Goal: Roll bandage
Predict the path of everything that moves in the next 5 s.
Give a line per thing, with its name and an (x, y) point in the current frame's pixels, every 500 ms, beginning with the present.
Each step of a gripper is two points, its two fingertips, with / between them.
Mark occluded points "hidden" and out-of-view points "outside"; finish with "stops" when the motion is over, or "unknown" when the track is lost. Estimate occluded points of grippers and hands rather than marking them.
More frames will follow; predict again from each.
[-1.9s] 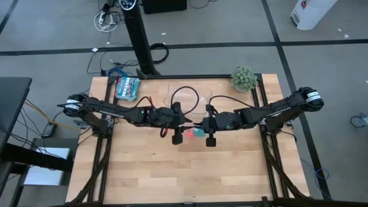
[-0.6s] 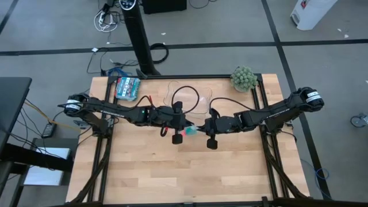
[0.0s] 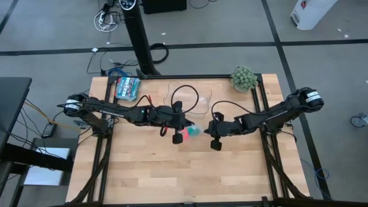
clear plastic bag with pink and teal rolls: (190, 131) (194, 129) (194, 129) (193, 129) (193, 128) (191, 127) (191, 117) (192, 103) (193, 99) stops
robot's left gripper: (194, 124)/(194, 124) (194, 124)/(194, 124) (193, 125)/(193, 125) (193, 125)/(193, 125) (191, 123)/(191, 123) (191, 123)/(191, 123) (189, 113)/(189, 113) (192, 90)/(192, 90) (189, 86)/(189, 86) (186, 95)/(188, 98) (180, 86)/(182, 91)
robot's right gripper: (204, 132)/(204, 132) (205, 135)/(205, 132) (205, 129)/(207, 122) (204, 126)/(204, 125) (206, 129)/(206, 129) (209, 130)/(209, 129) (212, 128)/(213, 125) (209, 120)/(210, 117) (207, 118)/(208, 115) (206, 119)/(207, 116) (204, 117)/(205, 114)

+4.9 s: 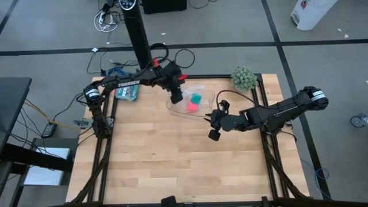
clear plastic bag with pink and teal rolls: (191, 99) (189, 98) (187, 99) (188, 102) (190, 107) stops
robot's left gripper: (181, 90)/(182, 94) (178, 89)/(178, 94) (180, 104)/(180, 109) (171, 108)/(172, 113) (169, 108)/(170, 113) (169, 111)/(169, 116) (153, 111)/(154, 116) (151, 122)/(151, 126) (148, 130)/(147, 134) stops
robot's right gripper: (204, 118)/(205, 116) (199, 103)/(200, 101) (189, 93)/(190, 91) (188, 96)/(188, 95) (189, 106)/(189, 105) (186, 95)/(186, 95) (213, 109)/(213, 109) (220, 125)/(220, 125) (241, 162)/(240, 162) (233, 154)/(233, 154) (232, 152)/(232, 152)

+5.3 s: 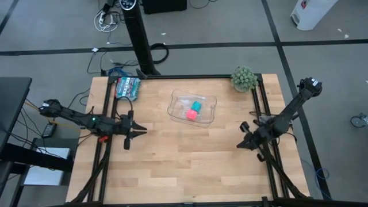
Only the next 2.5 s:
robot's left gripper: (147, 130)/(147, 133) (144, 121)/(143, 124) stops
robot's right gripper: (236, 147)/(236, 147) (239, 132)/(239, 132) (245, 117)/(245, 117) (244, 116)/(244, 116) (231, 127)/(231, 127) (231, 126)/(231, 126)

